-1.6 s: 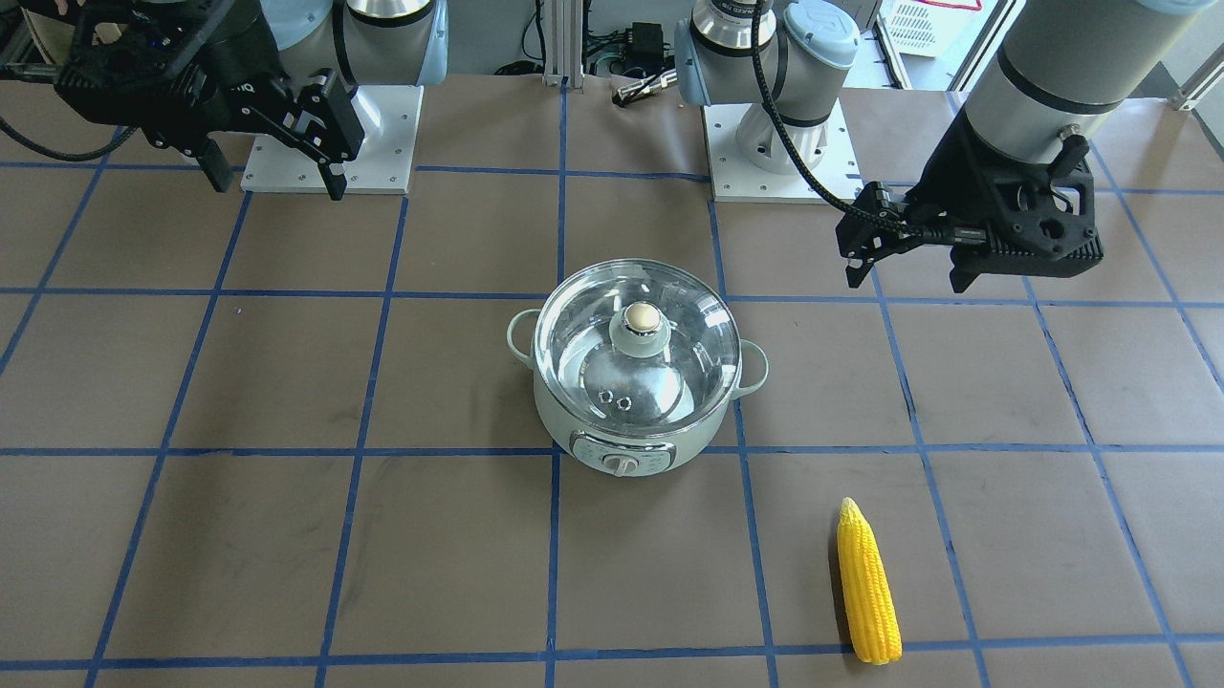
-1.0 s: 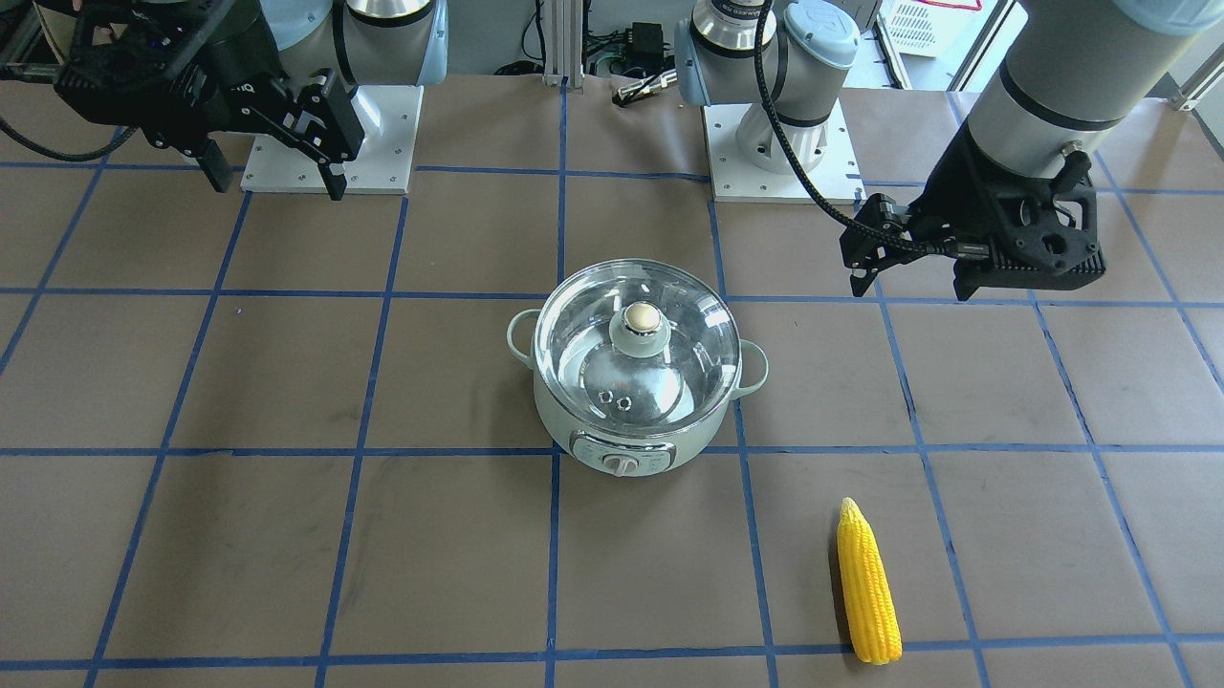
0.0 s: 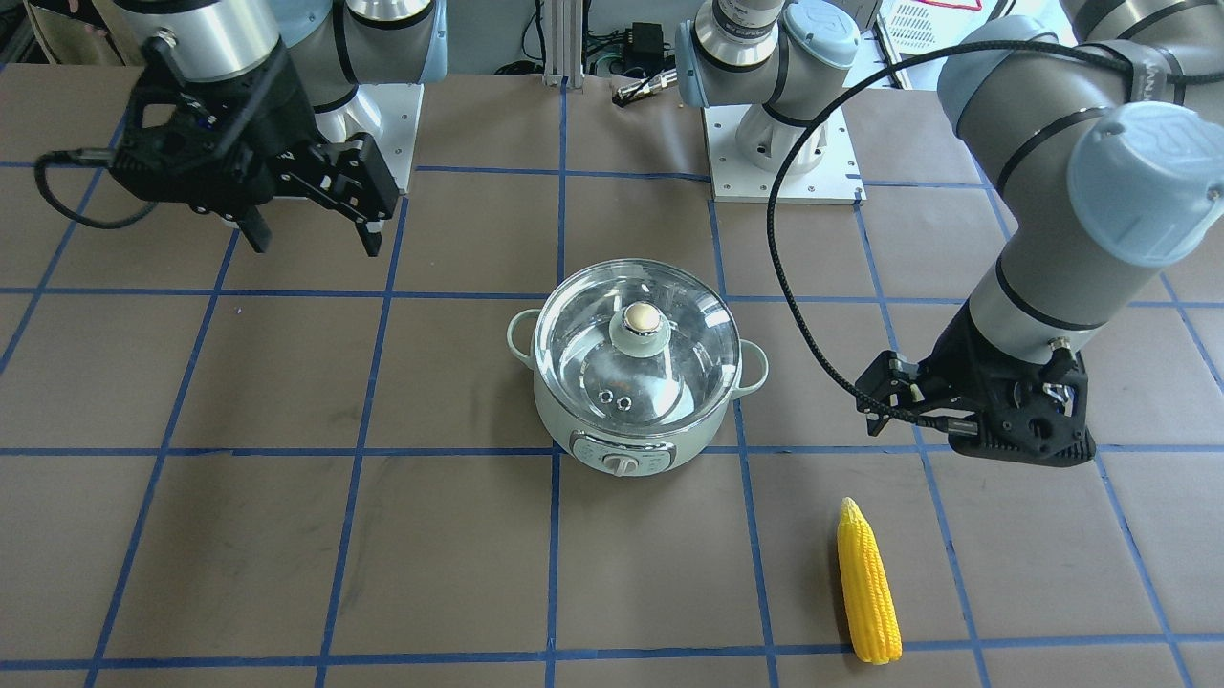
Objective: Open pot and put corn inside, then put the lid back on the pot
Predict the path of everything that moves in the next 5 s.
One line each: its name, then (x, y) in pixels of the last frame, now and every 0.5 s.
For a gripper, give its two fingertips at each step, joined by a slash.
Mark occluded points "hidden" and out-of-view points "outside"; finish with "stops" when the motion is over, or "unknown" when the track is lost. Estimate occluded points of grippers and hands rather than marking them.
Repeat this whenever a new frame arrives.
glass pot lid with knob: (637, 342) (637, 342) (637, 342) (637, 342) (637, 342) (637, 342) (618, 339) (576, 333) (535, 327) (464, 289) (371, 226)
yellow corn cob: (868, 583) (868, 583) (868, 583) (869, 583) (872, 585) (874, 586) (882, 581) (895, 568) (908, 556) (853, 510) (742, 439)
robot's left gripper: (964, 446)/(871, 435) (938, 526)/(853, 515) (919, 568)/(841, 556) (922, 573)/(849, 564) (922, 569)/(850, 570) (923, 569)/(852, 574) (910, 570)/(842, 579) (892, 573)/(843, 581) (898, 565)/(867, 570) (909, 500)/(882, 503) (777, 427)/(747, 429)
robot's right gripper: (389, 259)/(285, 256) (566, 306)/(471, 307) (665, 326)/(580, 319) (672, 345)/(593, 334) (668, 347)/(599, 339) (663, 345)/(604, 339) (660, 345)/(615, 340) (659, 343)/(619, 340) (610, 331)/(564, 328) (421, 251)/(369, 247) (331, 173)/(277, 172)

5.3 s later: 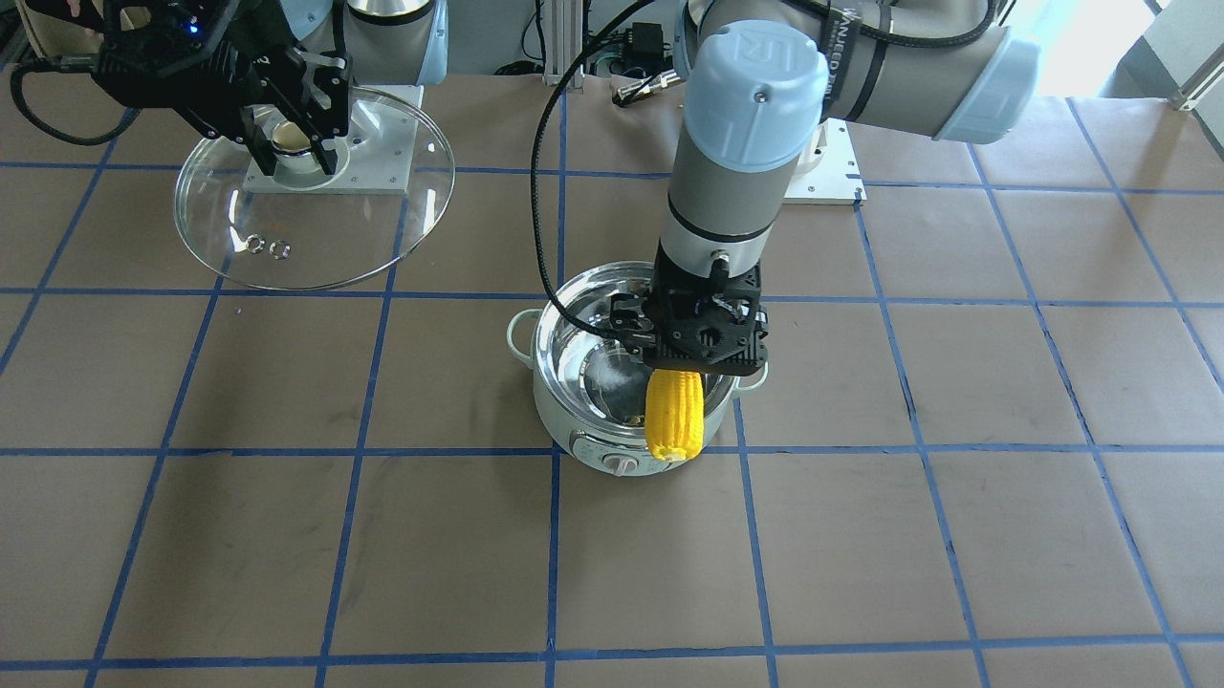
glass pot lid with knob: (314, 187) (316, 186) (318, 185) (319, 185) (319, 185) (317, 186) (326, 191) (430, 245) (537, 300) (635, 351) (638, 349)
yellow corn cob: (675, 396) (660, 383) (646, 371) stops
robot's left gripper: (689, 373)/(659, 371) (663, 348)/(636, 345) (662, 343)/(637, 341) (668, 345)/(633, 341) (700, 345)/(625, 337) (831, 358)/(744, 360) (980, 345)/(891, 357) (1019, 317)/(925, 333) (1025, 314)/(929, 330) (1023, 306)/(926, 322) (1028, 300)/(931, 317)
robot's right gripper: (329, 169)/(275, 169) (329, 166)/(276, 166) (332, 167)/(278, 167) (333, 167)/(279, 167) (333, 167)/(280, 167) (331, 168)/(277, 167) (339, 174)/(286, 173) (509, 237)/(461, 235) (641, 323)/(598, 320) (657, 351)/(616, 348) (660, 347)/(619, 344)

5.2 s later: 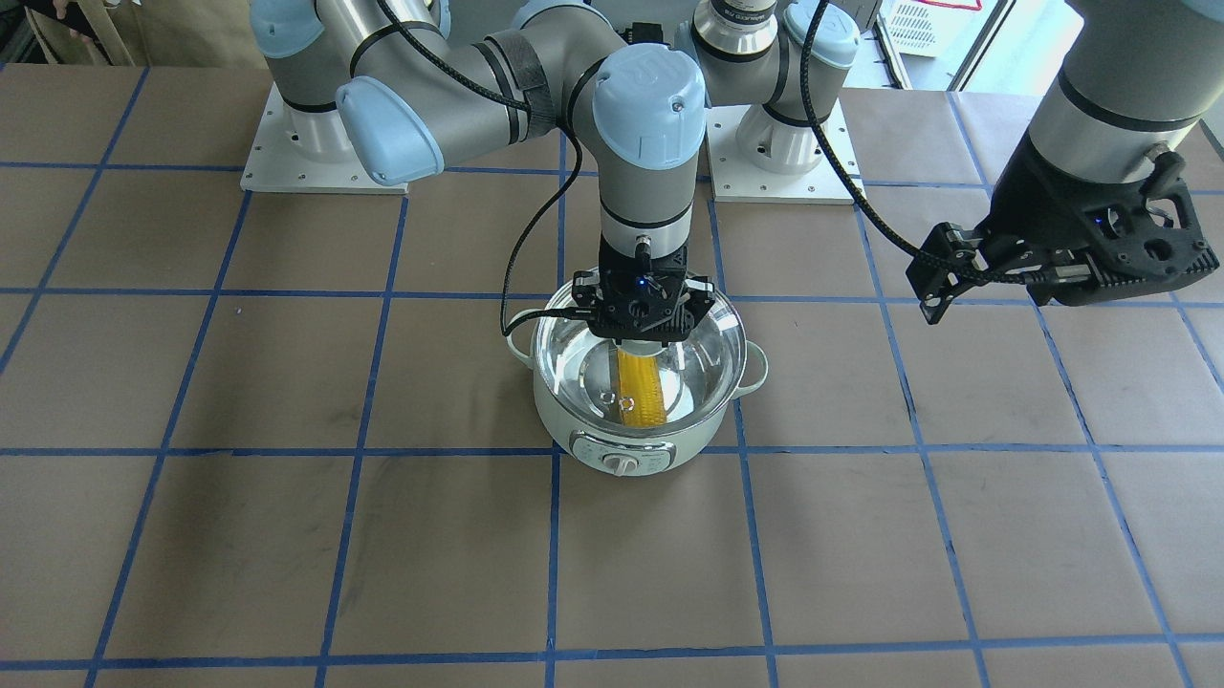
robot's left gripper: (1028, 299)/(931, 316) (1026, 294)/(929, 311) (1022, 294)/(925, 311) (1021, 299)/(924, 315) (1020, 298)/(924, 315) (1021, 298)/(925, 314) (997, 299)/(899, 312) (929, 295)/(827, 301) (908, 298)/(807, 297) stops
robot's right gripper: (662, 343)/(622, 340) (660, 341)/(620, 339) (659, 343)/(619, 341) (659, 348)/(620, 345) (674, 346)/(604, 339) (603, 313)/(512, 305) (379, 231)/(281, 213) (320, 199)/(214, 192) (335, 196)/(229, 191) (360, 194)/(254, 191) (362, 195)/(256, 192)

